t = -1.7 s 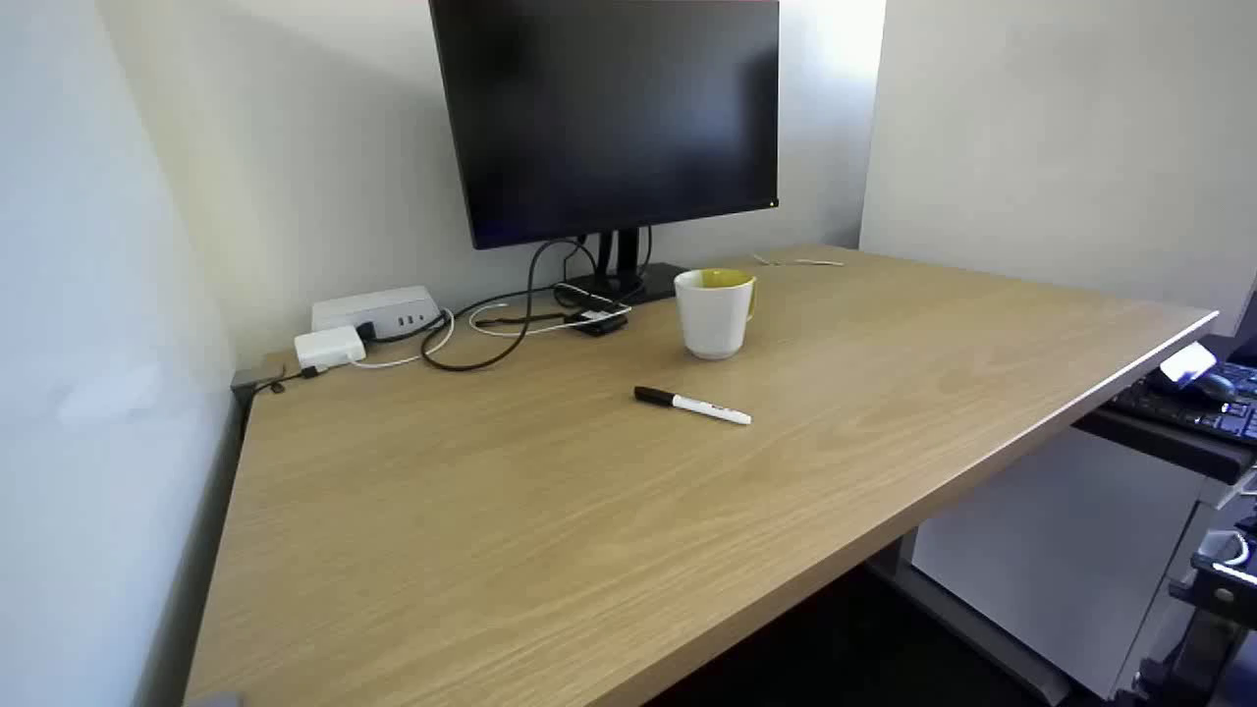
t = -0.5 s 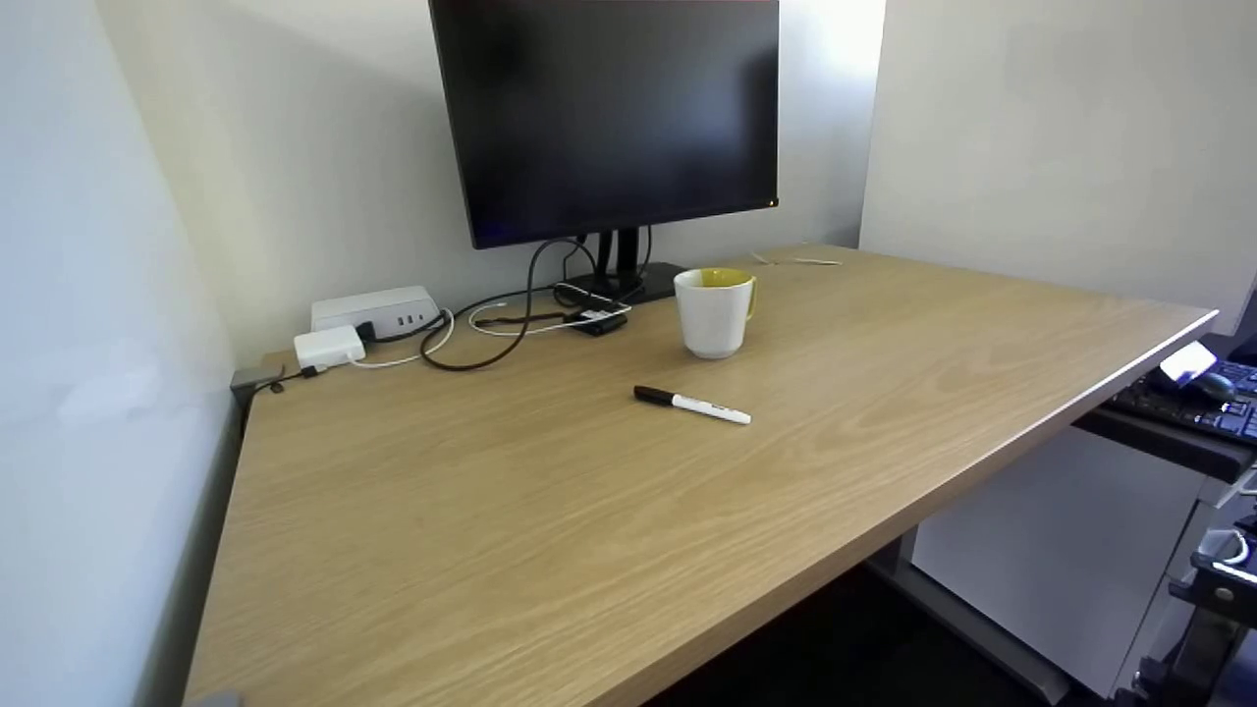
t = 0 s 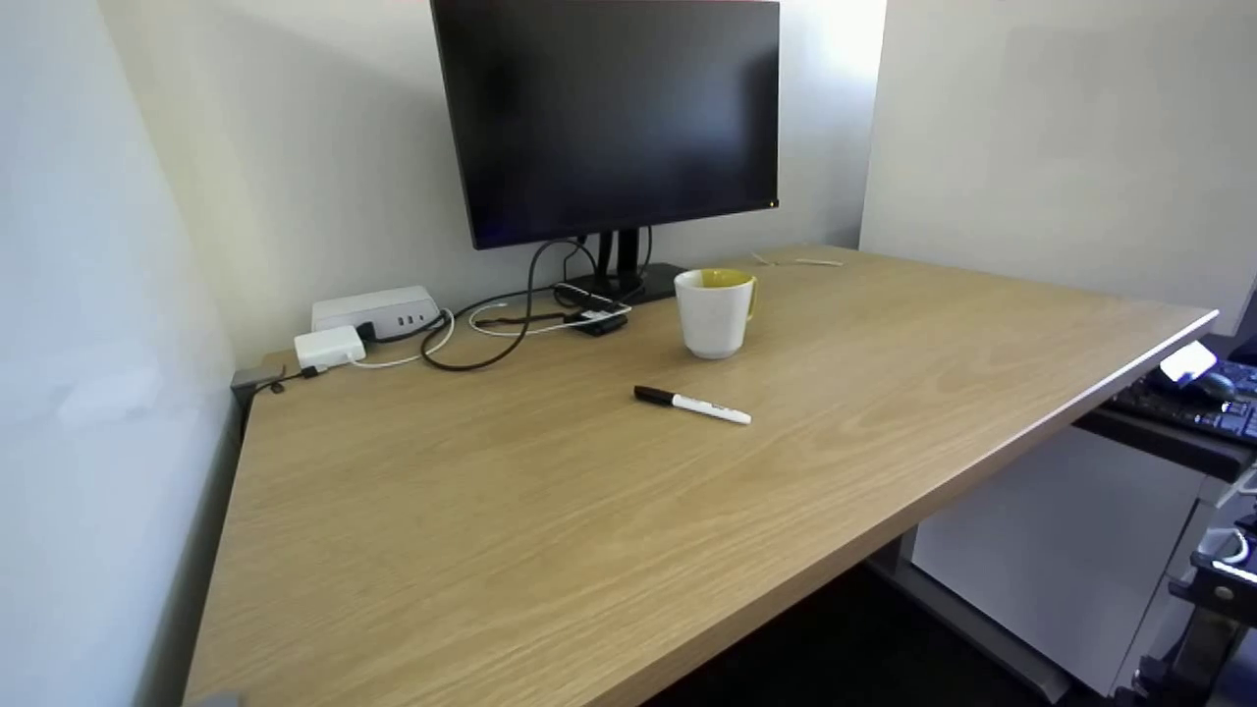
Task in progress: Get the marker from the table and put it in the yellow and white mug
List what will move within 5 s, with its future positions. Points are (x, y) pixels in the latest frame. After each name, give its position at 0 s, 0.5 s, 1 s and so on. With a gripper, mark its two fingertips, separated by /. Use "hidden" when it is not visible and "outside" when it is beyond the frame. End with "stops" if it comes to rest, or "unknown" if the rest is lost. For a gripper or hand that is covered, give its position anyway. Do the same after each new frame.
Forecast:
white marker with black cap: (691, 405) (691, 405) (691, 405) (691, 405) (691, 405) (691, 405) (691, 405) (691, 405) (688, 408) (688, 403) (690, 347)
gripper: outside (894, 133)/(869, 137) (815, 222)/(785, 236) (762, 256)/(728, 273) (745, 307)/(708, 330) (736, 335)/(699, 362) (728, 356)/(691, 382) (705, 393)/(668, 425) (687, 401)/(665, 423) (679, 406)/(674, 411) (693, 347)/(687, 352)

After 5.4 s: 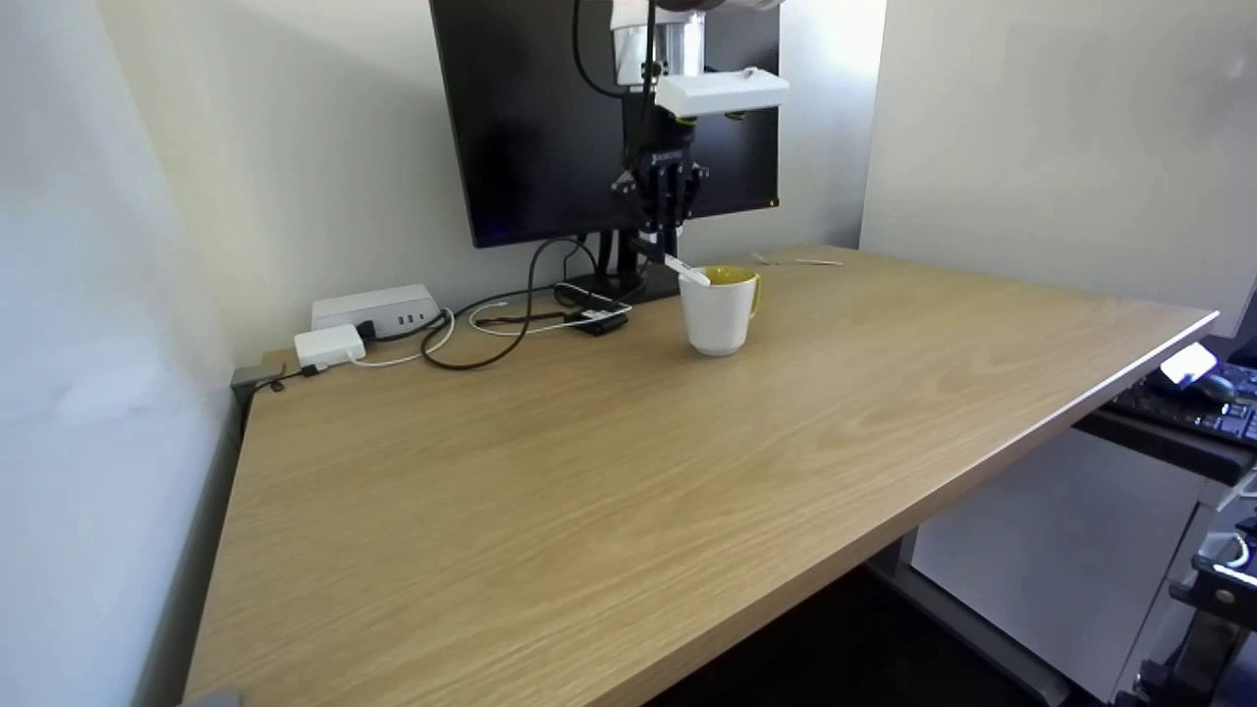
white marker with black cap: (670, 261) (689, 191) (710, 133) (740, 159) (743, 185) (731, 214) (716, 239) (701, 262) (702, 271) (715, 297) (715, 297)
gripper: (666, 259)/(658, 261) (658, 142)/(647, 144) (709, 122)/(699, 125) (744, 147)/(733, 152) (746, 175)/(735, 179) (727, 205)/(717, 209) (706, 230)/(696, 234) (698, 250)/(688, 254) (695, 256)/(683, 261) (710, 253)/(663, 269) (715, 209)/(652, 224)

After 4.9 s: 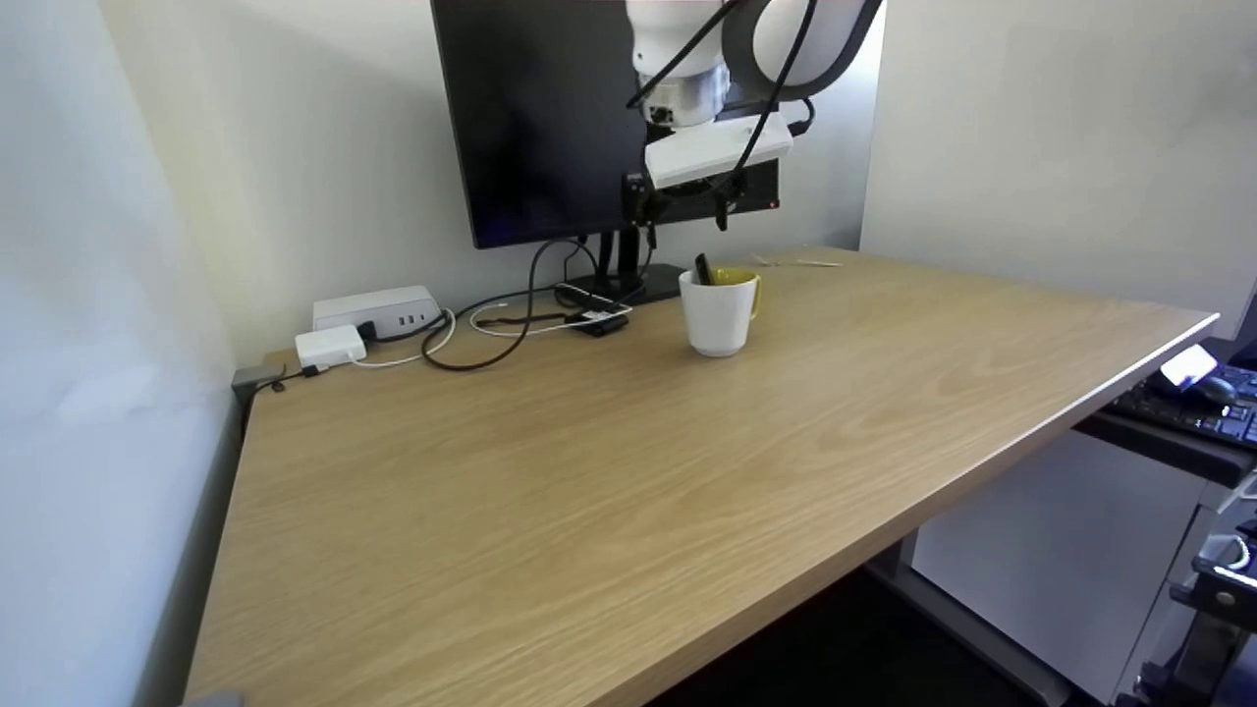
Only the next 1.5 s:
gripper: (715, 226)/(652, 244) (738, 149)/(667, 155) (897, 0)/outside outside

